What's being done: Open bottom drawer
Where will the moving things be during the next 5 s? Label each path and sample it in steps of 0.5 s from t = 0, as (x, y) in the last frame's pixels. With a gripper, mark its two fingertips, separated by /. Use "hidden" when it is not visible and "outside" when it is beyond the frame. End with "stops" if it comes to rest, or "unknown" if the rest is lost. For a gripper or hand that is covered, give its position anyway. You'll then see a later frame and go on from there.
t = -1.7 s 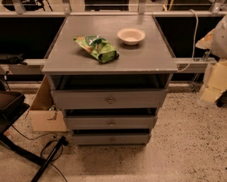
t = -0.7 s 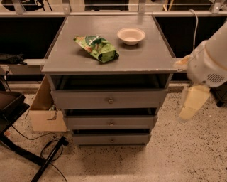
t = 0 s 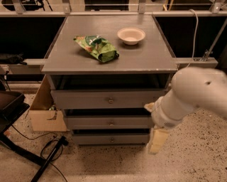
robot gripper with yellow fingers: (145, 107)/(152, 153) (137, 121)/(144, 160) (135, 127)/(142, 163) (131, 128)/(137, 163) (131, 132)/(135, 163) (132, 135)/(135, 164) (132, 135)/(135, 162) (132, 136)/(134, 162) (133, 136)/(135, 162) stops

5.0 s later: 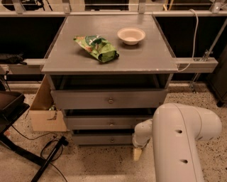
grey drawer with round knob: (112, 136) (112, 136) (112, 136) (112, 136) (112, 136) (112, 137) (112, 138) (112, 139) (112, 140) (112, 142) (112, 145)
robot gripper with yellow fingers: (133, 135)/(136, 160) (135, 133)/(137, 158) (135, 132)/(137, 157) (134, 133)/(136, 157) (133, 133)/(134, 153) (132, 135)/(133, 147) (132, 137)/(133, 145) (132, 140)/(133, 143) (132, 142)/(133, 145) (134, 145)/(135, 148) (139, 149)/(140, 152)

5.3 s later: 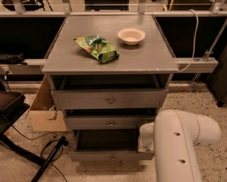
robot gripper with yellow fingers: (139, 149)/(140, 151) (139, 149)/(140, 151) (139, 149)/(140, 151) (139, 142)/(141, 160) (138, 143)/(141, 166) (138, 148)/(140, 169) (138, 154)/(140, 173) (138, 156)/(139, 168) (138, 157)/(139, 166) stops

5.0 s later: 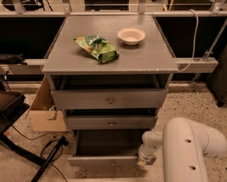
robot gripper with yellow fingers: (138, 157)/(139, 165) (138, 155)/(140, 169) (138, 153)/(140, 174) (137, 151)/(140, 176) (135, 149)/(138, 175) (135, 149)/(138, 174) (135, 151)/(136, 170) (135, 155)/(136, 165) stops

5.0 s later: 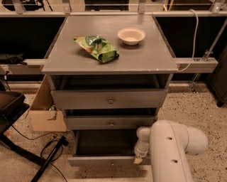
robot gripper with yellow fingers: (135, 156)/(136, 164) (135, 156)/(136, 164) (135, 156)/(136, 164) (135, 154)/(136, 165) (134, 149)/(136, 169) (133, 145)/(136, 171) (131, 142)/(134, 169) (133, 148)/(136, 174) (133, 151)/(135, 174) (133, 155)/(135, 168) (133, 156)/(134, 165)

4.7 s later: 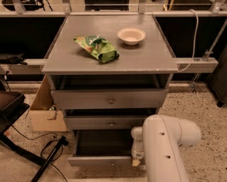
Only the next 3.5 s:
robot gripper with yellow fingers: (133, 156)/(134, 166) (133, 156)/(134, 164) (133, 156)/(134, 164) (133, 156)/(134, 163) (133, 156)/(134, 163) (133, 156)/(134, 163) (133, 151)/(134, 168) (134, 143)/(136, 170)

